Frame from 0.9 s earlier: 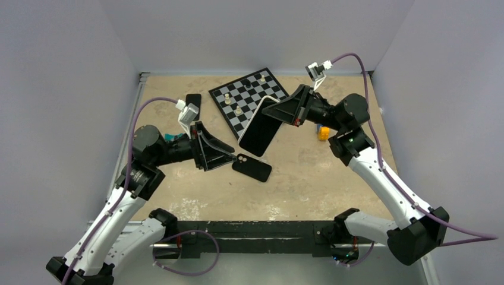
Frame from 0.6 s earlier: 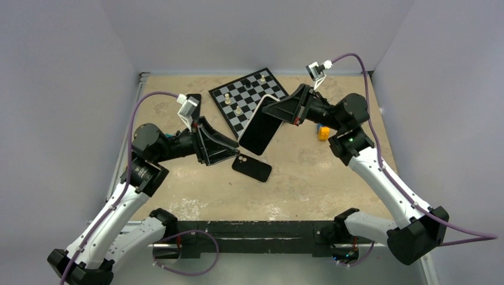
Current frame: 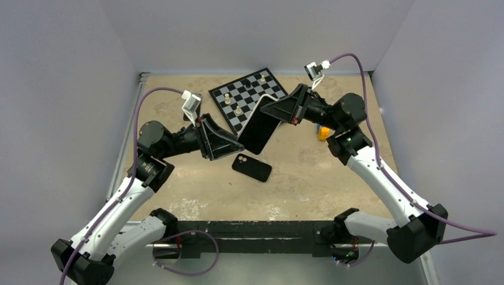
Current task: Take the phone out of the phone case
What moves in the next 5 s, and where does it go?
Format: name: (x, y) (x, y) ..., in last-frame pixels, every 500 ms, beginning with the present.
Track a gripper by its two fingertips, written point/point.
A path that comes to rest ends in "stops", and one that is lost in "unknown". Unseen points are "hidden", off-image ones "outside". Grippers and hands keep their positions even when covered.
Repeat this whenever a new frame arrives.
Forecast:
black smartphone: (259, 124) (257, 127) (248, 120) (235, 110) (236, 108) (234, 107) (230, 102) (218, 101) (201, 105) (177, 111) (177, 99)
white phone case: (259, 124) (257, 127) (248, 120) (235, 110) (236, 108) (234, 107) (230, 102) (239, 105) (274, 119) (287, 140) (284, 146)
robot's left gripper: (243, 140)/(243, 145) (252, 141)/(252, 141) (246, 135)/(246, 135) (236, 123)/(236, 123) (238, 121)/(238, 121) (238, 122)/(238, 121) (236, 119)/(236, 119) (232, 127)/(232, 127) (215, 132)/(216, 132) (177, 119)/(178, 119) (176, 104)/(177, 104)
robot's right gripper: (261, 108)/(261, 108) (254, 112)/(254, 112) (265, 118)/(267, 115) (257, 131)/(256, 129) (249, 132)/(249, 131) (249, 135)/(248, 134) (240, 131)/(240, 130) (237, 103)/(237, 103) (279, 116)/(279, 116) (293, 159)/(294, 158) (293, 165)/(293, 165)

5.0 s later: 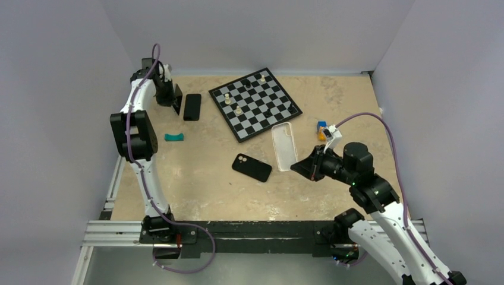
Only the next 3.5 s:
black smartphone: (177, 99) (180, 102) (178, 107) stops
white phone case: (284, 146) (284, 145) (284, 150) (263, 173) (237, 194) stops
robot's left gripper: (177, 106)/(178, 106) (178, 109)/(179, 109) (175, 117)/(181, 115) (157, 108)/(177, 104) (175, 93)/(198, 91) (185, 96)/(206, 95) stops
robot's right gripper: (293, 166)/(293, 165) (293, 165)/(293, 165) (291, 171)/(292, 170) (276, 189)/(277, 188) (252, 200)/(252, 200) (254, 199)/(255, 198) (254, 191)/(261, 186) (320, 141)/(336, 135)

